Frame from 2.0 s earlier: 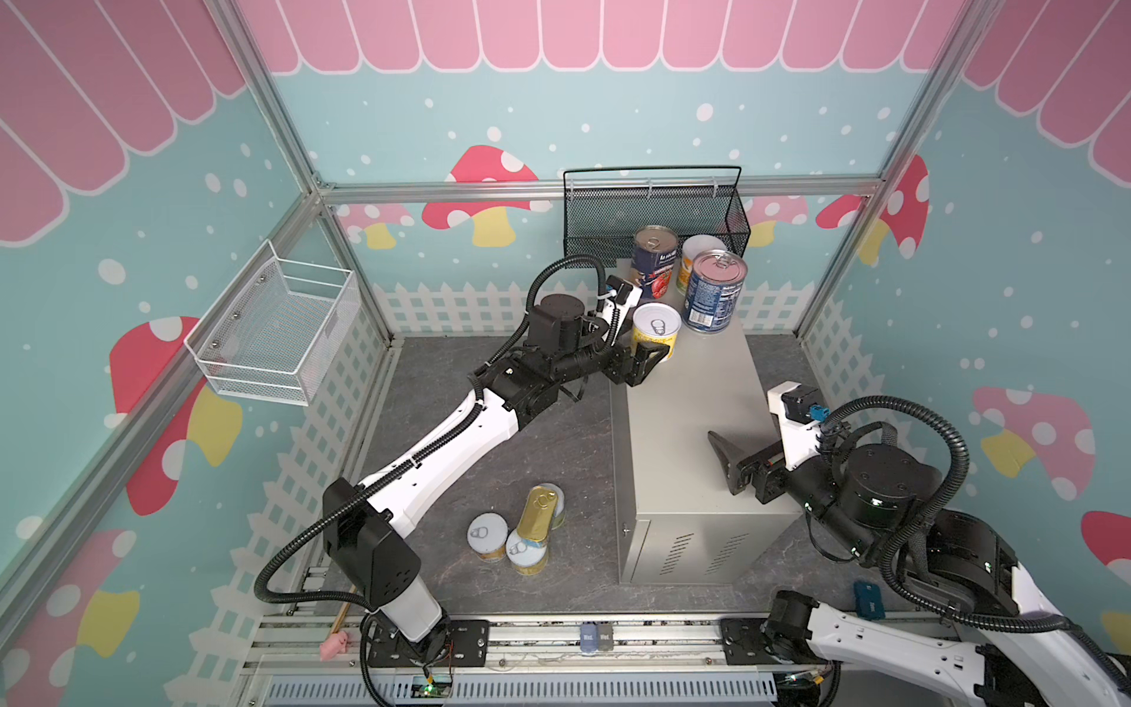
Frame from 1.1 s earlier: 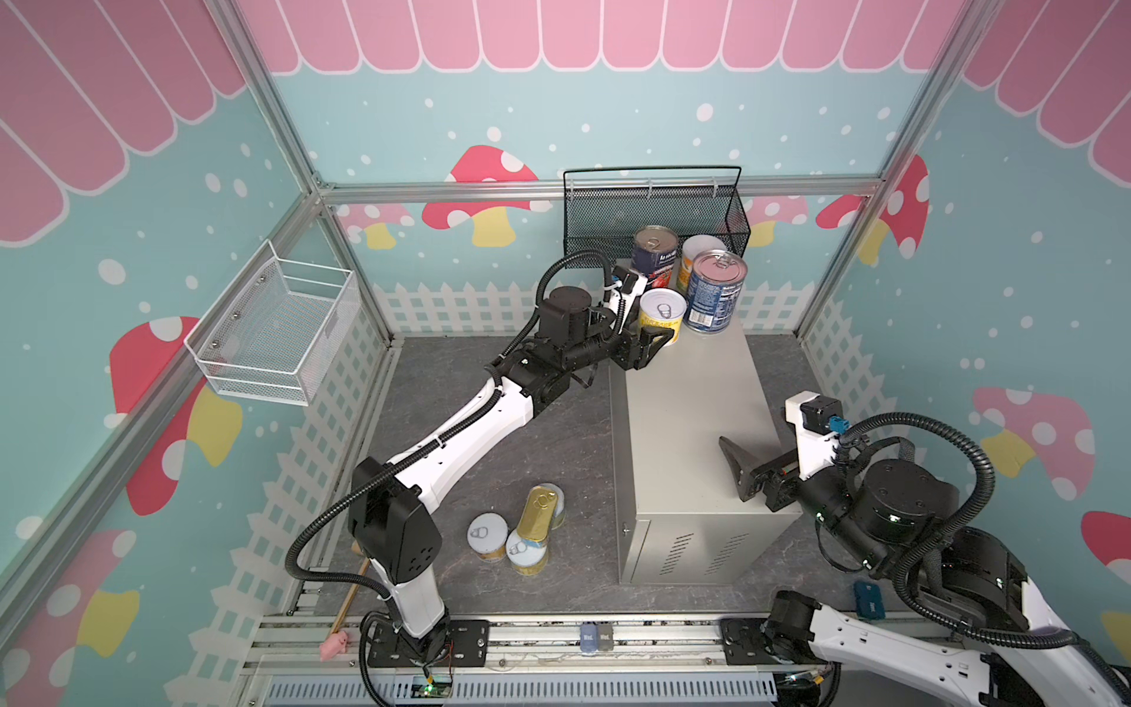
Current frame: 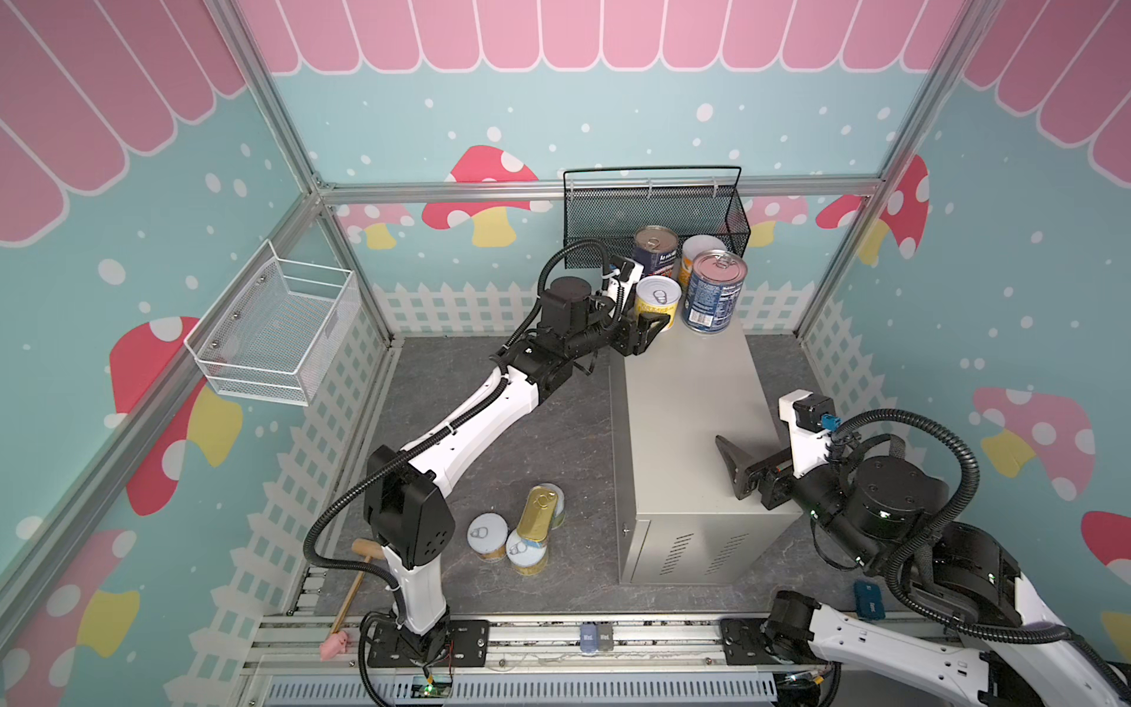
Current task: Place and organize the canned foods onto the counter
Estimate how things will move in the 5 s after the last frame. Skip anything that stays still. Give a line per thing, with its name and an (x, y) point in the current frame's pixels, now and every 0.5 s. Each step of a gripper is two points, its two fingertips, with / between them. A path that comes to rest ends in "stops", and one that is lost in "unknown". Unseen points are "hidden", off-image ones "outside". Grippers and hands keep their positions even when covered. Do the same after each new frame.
robot's left gripper: (639, 300)/(666, 317) (639, 299)/(667, 317) (639, 299)/(667, 317) (639, 299)/(667, 318) (638, 301)/(666, 319) (637, 301)/(666, 320) (637, 301)/(666, 320) (635, 302)/(667, 323) (597, 315)/(639, 337) (509, 360)/(560, 374) (481, 426)/(532, 435)
robot's right gripper: (717, 438)/(774, 411) (717, 438)/(774, 411) (717, 438)/(774, 411) (717, 437)/(774, 410) (716, 437)/(773, 410) (718, 437)/(775, 410) (717, 437)/(774, 410) (717, 437)/(774, 409) (708, 441)/(764, 412) (696, 443)/(751, 409) (661, 450)/(707, 406)

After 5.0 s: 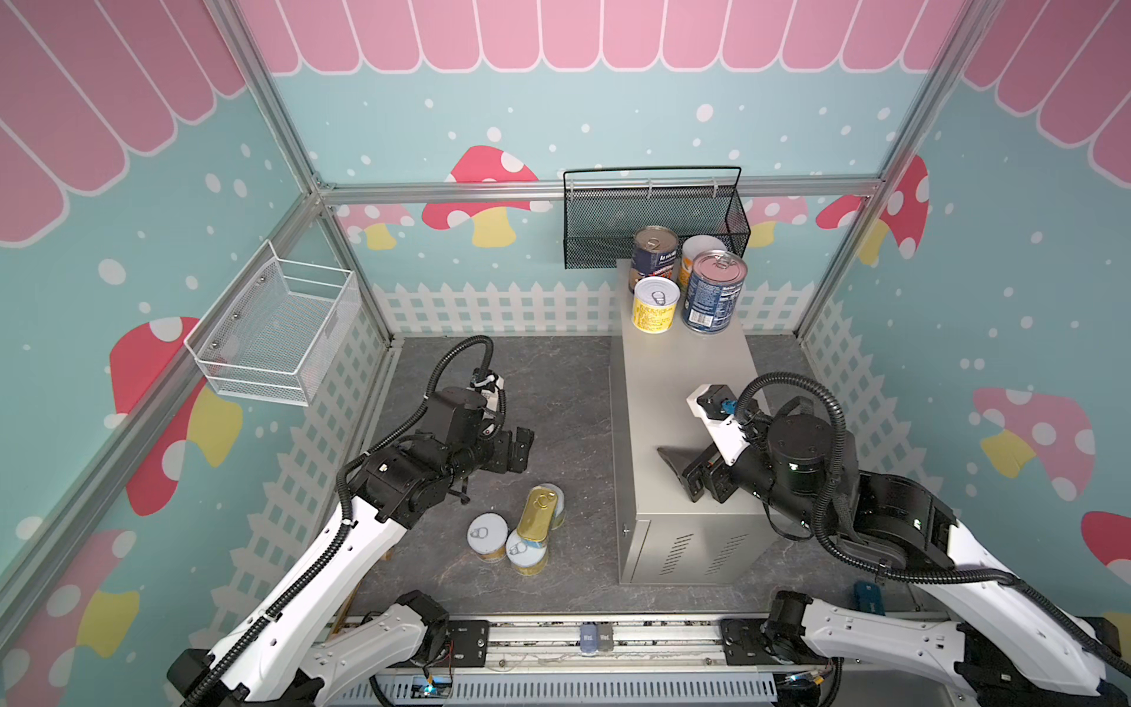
robot's left gripper: (481, 426)/(532, 435) (519, 368)/(568, 375) (565, 315)/(612, 322) (580, 309)/(626, 317) (584, 310)/(630, 318) (586, 310)/(632, 318) (534, 330)/(585, 340) (439, 449)/(494, 441) (451, 537)/(499, 515) (467, 545)/(511, 522) (471, 544)/(503, 527)
robot's right gripper: (661, 450)/(707, 406) (674, 452)/(722, 410) (712, 462)/(762, 425) (709, 468)/(759, 433) (712, 468)/(762, 433) (715, 468)/(764, 433) (688, 470)/(733, 428) (615, 461)/(647, 405) (576, 496)/(594, 431) (568, 512)/(582, 444) (574, 510)/(590, 443)

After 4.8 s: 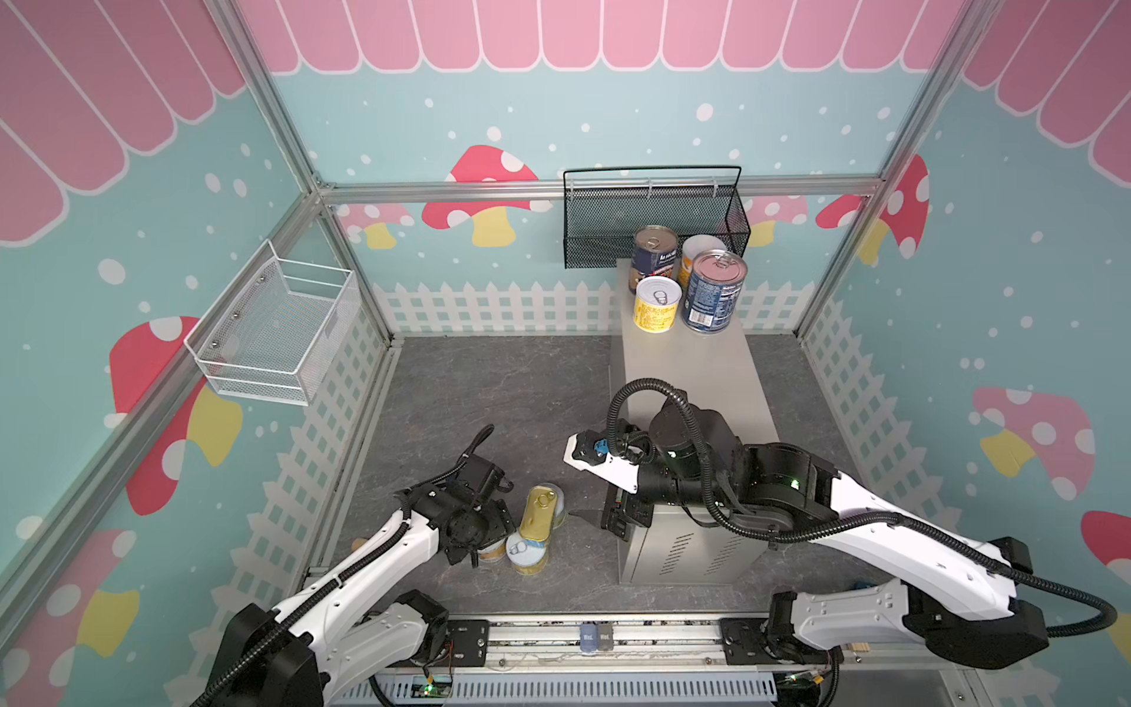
orange can with white lid: (488, 537) (482, 483) (488, 428) (519, 404) (543, 412) (555, 423) (560, 435) (560, 433) (577, 417) (632, 412) (656, 415)
robot's left gripper: (470, 547)/(507, 527) (465, 522)/(498, 506) (466, 426)/(502, 422) (495, 399)/(528, 403) (523, 405)/(549, 415) (541, 420)/(564, 436) (541, 427)/(563, 447) (540, 423)/(563, 443) (540, 413)/(568, 447) (582, 397)/(595, 448) (648, 392)/(657, 449)
robot's right gripper: (573, 513)/(588, 446) (574, 509)/(591, 442) (603, 502)/(623, 433) (613, 506)/(631, 434) (582, 497)/(599, 426) (560, 476)/(580, 406) (554, 463)/(577, 396) (556, 457)/(573, 405) (565, 449)/(587, 399) (629, 437)/(662, 393) (642, 449)/(671, 408)

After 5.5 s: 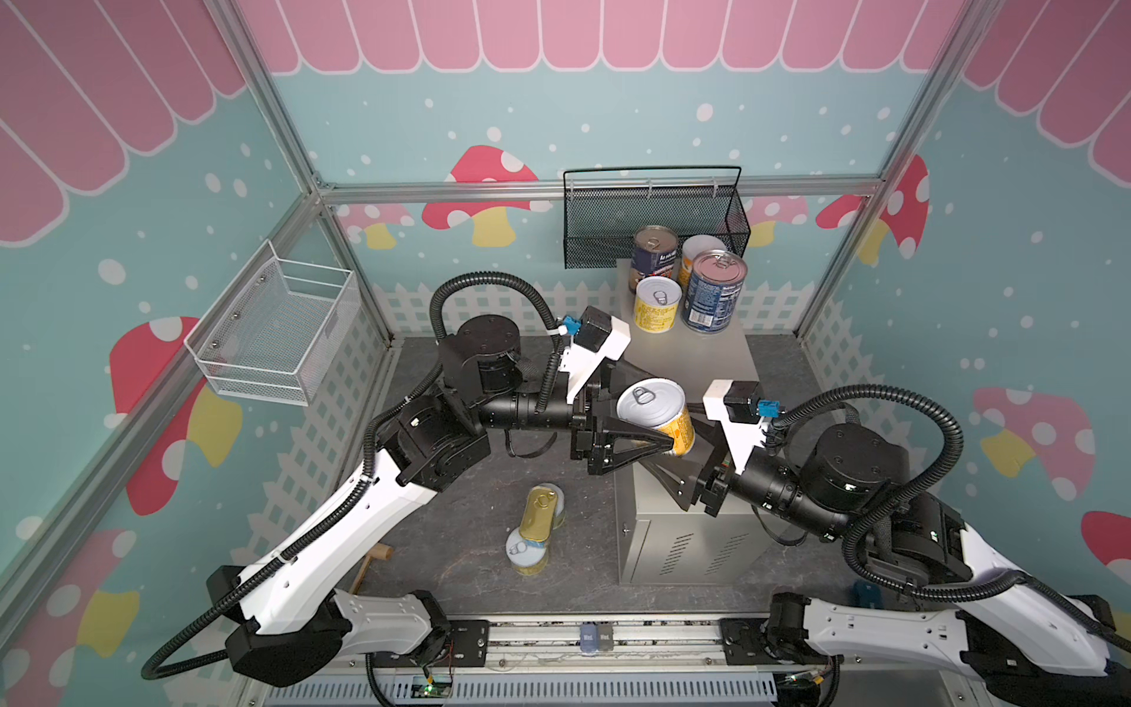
orange can with white lid: (656, 417) (661, 406) (663, 389) (664, 370) (664, 350) stops
robot's left gripper: (661, 387)/(670, 444) (667, 385)/(678, 424) (651, 347)/(680, 373) (648, 335)/(682, 356) (650, 327)/(687, 347) (635, 311)/(687, 341) (618, 341)/(665, 373) (616, 350)/(655, 382) (626, 348)/(662, 377) (636, 342)/(669, 371) (643, 337)/(673, 365)
robot's right gripper: (640, 451)/(668, 409) (642, 452)/(677, 403) (715, 437)/(771, 407) (746, 434)/(808, 409) (746, 434)/(808, 407) (734, 432)/(796, 403) (713, 431)/(773, 400) (699, 446)/(755, 411) (701, 454)/(755, 419) stops

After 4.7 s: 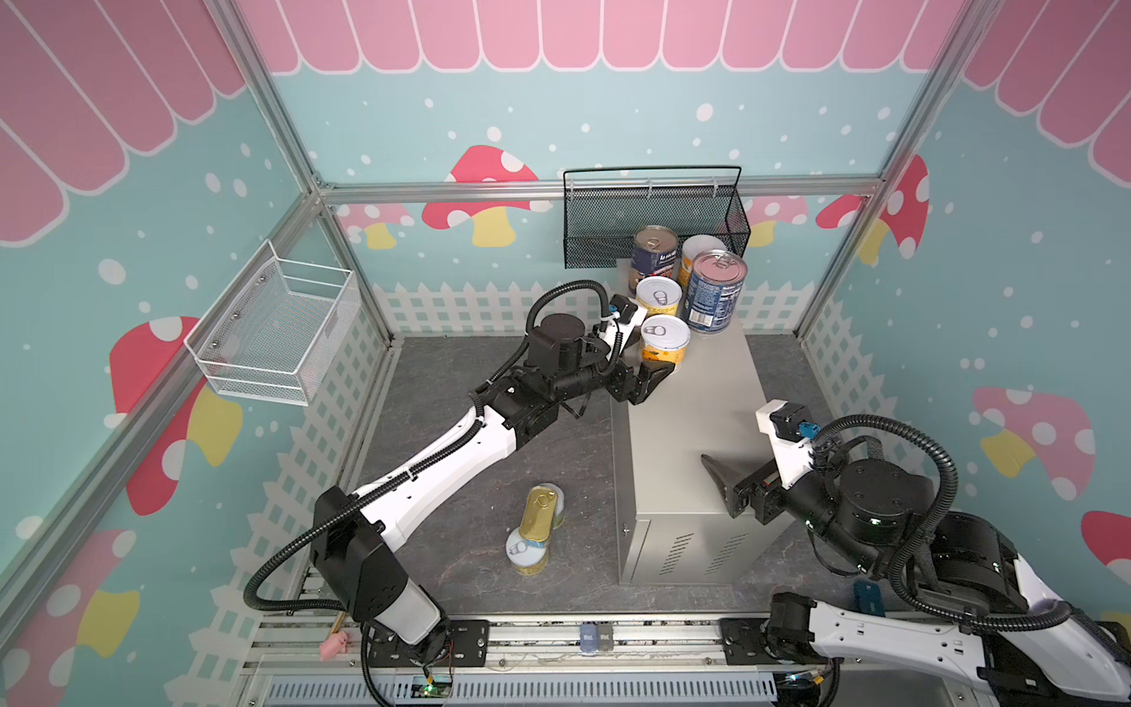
robot's left gripper: (641, 338)/(672, 367) (645, 336)/(674, 362) (647, 334)/(674, 359) (648, 332)/(674, 356) (648, 332)/(675, 357) (642, 330)/(677, 363) (591, 331)/(632, 357) (593, 332)/(635, 354) (594, 327)/(636, 347) (587, 325)/(631, 343) (535, 345)/(583, 357)

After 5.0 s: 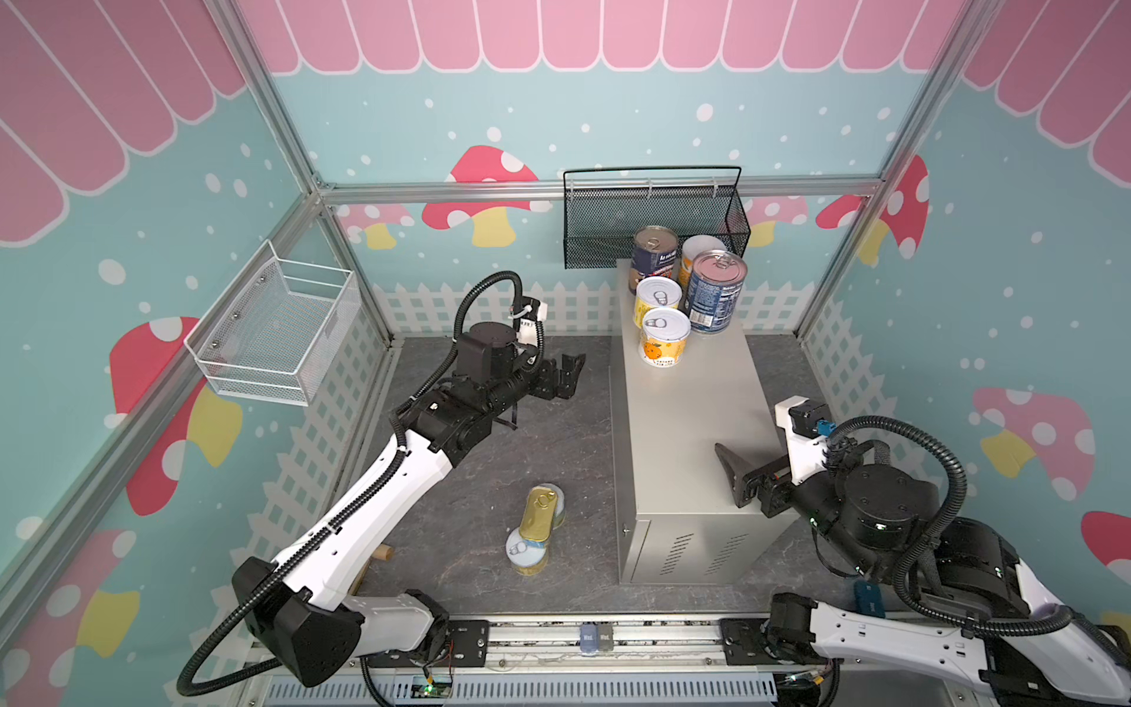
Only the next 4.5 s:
gold rectangular tin: (537, 514) (537, 514) (537, 514) (537, 514) (528, 502) (518, 490) (509, 477) (511, 477) hidden hidden
robot's left gripper: (535, 345)/(583, 357) (507, 406)/(556, 414) (494, 483)/(544, 486) (511, 512)/(557, 520) (522, 516)/(552, 522) (511, 493)/(537, 496) (495, 476)/(520, 475) (495, 471)/(528, 469) (515, 485)/(557, 488) (517, 503)/(563, 509)
robot's right gripper: (716, 445)/(775, 418) (693, 451)/(748, 416) (602, 481)/(632, 420) (592, 494)/(616, 428) stops

